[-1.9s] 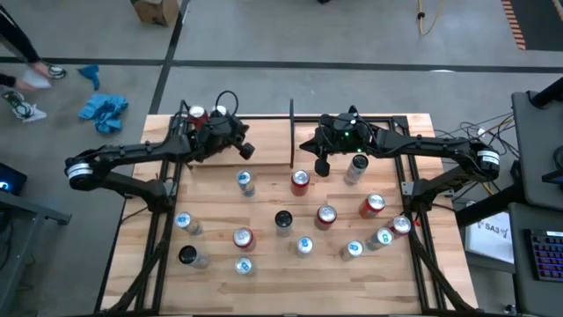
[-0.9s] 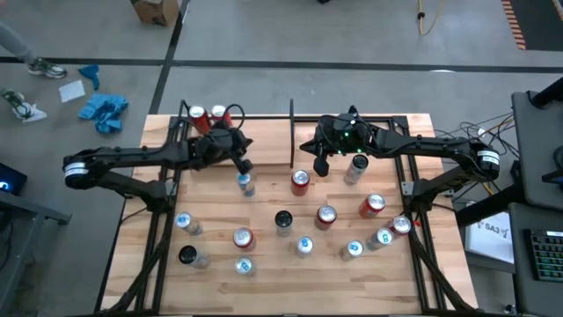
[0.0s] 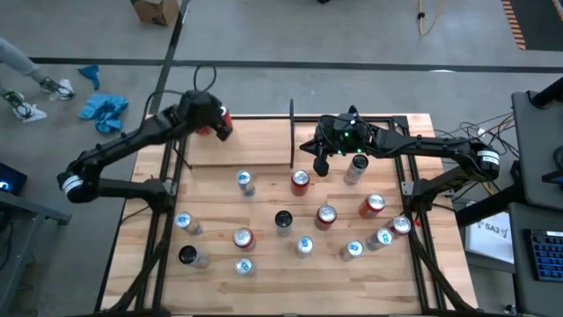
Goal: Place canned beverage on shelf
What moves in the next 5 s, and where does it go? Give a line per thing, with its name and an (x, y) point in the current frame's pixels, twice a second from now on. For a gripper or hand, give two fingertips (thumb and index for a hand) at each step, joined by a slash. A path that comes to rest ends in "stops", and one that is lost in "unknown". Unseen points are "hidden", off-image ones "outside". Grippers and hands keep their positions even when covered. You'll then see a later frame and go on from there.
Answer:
blue cloth: (104, 112) (104, 112) (104, 112) (104, 112) (103, 109) (98, 83) (93, 71) (80, 60) (47, 32) hidden hidden
hand on the left: outside outside outside (59, 89)/(62, 95) (105, 110)/(106, 117) (99, 83)/(103, 89) (90, 73)/(95, 79) (72, 63)/(76, 70) (32, 32)/(36, 38) outside outside
hand on the right: outside outside (26, 15)/(33, 19) (62, 62)/(70, 64) (91, 94)/(98, 94) (78, 73)/(85, 73) (73, 63)/(80, 62) (73, 59)/(80, 59) outside outside outside
robot's left gripper: (222, 110)/(222, 110) (219, 106)/(219, 106) (218, 112)/(218, 112) (218, 115)/(218, 115) (217, 115)/(217, 115) (220, 116)/(220, 116) (252, 152)/(252, 152) (252, 178)/(252, 178) (248, 171)/(248, 171) (245, 162)/(245, 162) (229, 134)/(229, 134)
robot's right gripper: (299, 147)/(299, 147) (299, 147)/(299, 147) (299, 147)/(299, 147) (299, 147)/(299, 147) (299, 147)/(299, 147) (299, 148)/(299, 148) (299, 148)/(299, 148) (297, 144)/(297, 144) (292, 151)/(292, 151) (289, 159)/(289, 159) (294, 163)/(294, 163)

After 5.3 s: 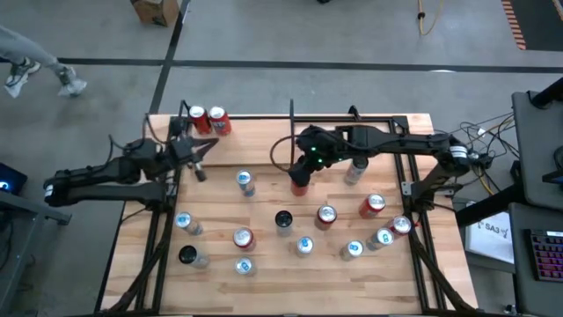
robot's left gripper: (219, 140)/(219, 140) (210, 140)/(210, 140) (212, 140)/(212, 140) (214, 141)/(214, 141) (217, 142)/(217, 142) (220, 142)/(220, 142) (221, 142)/(221, 142) (220, 142)/(220, 142) (221, 142)/(221, 142) (228, 143)/(228, 143) (241, 141)/(241, 141)
robot's right gripper: (296, 167)/(296, 167) (305, 173)/(305, 173) (324, 168)/(324, 168) (349, 162)/(349, 162) (356, 159)/(359, 157) (349, 160)/(366, 151) (357, 171)/(374, 160) (351, 171)/(367, 162) (351, 170)/(363, 164) (349, 165)/(361, 158) (345, 143)/(357, 136)

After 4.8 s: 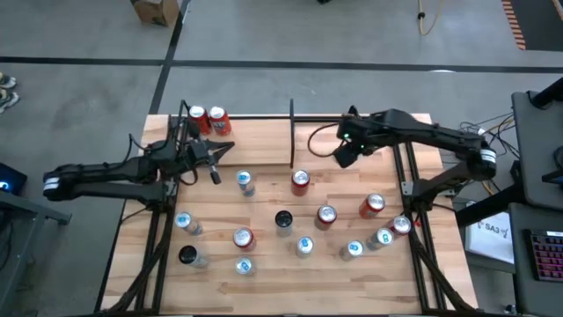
tall silver can with black lid: hidden (326, 139) (304, 152) (289, 150) (276, 149) (274, 148) (270, 147) (257, 144) (238, 138) stops
robot's left gripper: (235, 143)/(235, 143) (250, 142)/(251, 144) (271, 145)/(275, 157) (279, 146)/(284, 162) (276, 142)/(282, 158) (276, 141)/(283, 159) (277, 143)/(282, 156) (257, 134)/(264, 146) (236, 127)/(244, 140) stops
robot's right gripper: (348, 153)/(360, 145) (333, 143)/(342, 135) (311, 156)/(319, 146) (291, 156)/(300, 146) (280, 154)/(288, 142) (276, 154)/(284, 142) (273, 151)/(283, 135) (268, 142)/(276, 122) (243, 145)/(249, 123) (238, 144)/(245, 124) (231, 142)/(239, 122)

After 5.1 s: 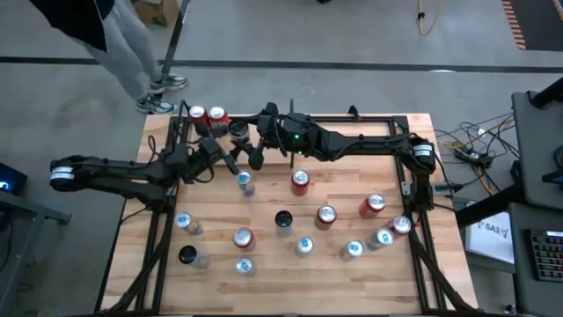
tall silver can with black lid: (239, 135) (242, 133) (249, 125) (250, 128) (249, 132) (250, 134) (253, 135) (254, 134) (254, 134) (254, 133) (258, 130)
robot's left gripper: (239, 125)/(248, 137) (238, 123)/(250, 139) (223, 117)/(238, 135) (196, 110)/(214, 126) (188, 111)/(206, 126) stops
robot's right gripper: (231, 141)/(238, 121) (232, 135)/(238, 121) (241, 117)/(249, 105) (239, 124)/(246, 114) (239, 128)/(248, 119) (241, 131)/(250, 121) (241, 129)/(253, 117) (245, 123)/(253, 114) (250, 126)/(250, 126) (252, 124)/(252, 124) (256, 119)/(256, 119)

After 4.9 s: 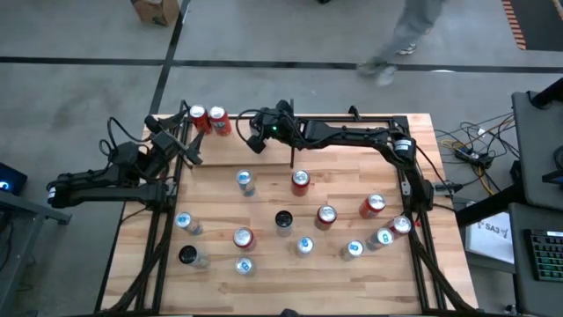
tall silver can with black lid: (258, 130) (258, 129) (259, 129) (260, 127) (260, 125) (260, 123) (261, 121) (261, 119) stops
blue cloth: hidden hidden hidden hidden hidden (513, 34) (494, 45) (475, 55) hidden hidden hidden
hand on the left: outside outside outside outside (515, 13)/(511, 19) (503, 33)/(504, 40) (487, 42)/(486, 49) (470, 51)/(467, 59) outside outside outside
robot's right gripper: (256, 119)/(256, 119) (247, 125)/(247, 125) (256, 129)/(256, 129) (259, 127)/(259, 127) (265, 125)/(265, 125) (262, 130)/(262, 130) (258, 120)/(258, 120) (260, 119)/(260, 119) (258, 106)/(258, 106) (260, 104)/(260, 104) (262, 102)/(262, 102)

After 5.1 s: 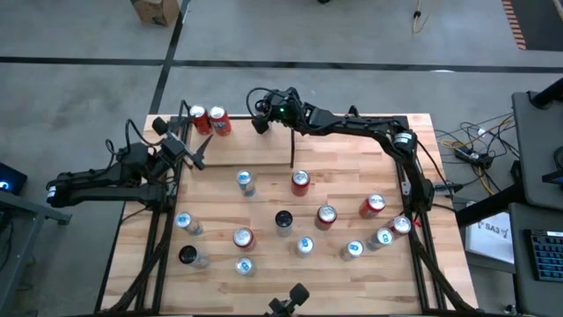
robot's left gripper: (197, 116)/(213, 133) (197, 116)/(213, 133) (196, 116)/(213, 133) (197, 116)/(213, 133) (217, 125)/(229, 145) (235, 139)/(244, 157) (240, 135)/(249, 154) (242, 136)/(252, 154) stops
robot's right gripper: (262, 101)/(262, 101) (260, 115)/(260, 115) (262, 113)/(263, 113) (258, 125)/(258, 125) (272, 156)/(272, 156) (291, 178)/(291, 178) (296, 175)/(296, 173) (295, 179)/(298, 169) (296, 185)/(299, 168) stops

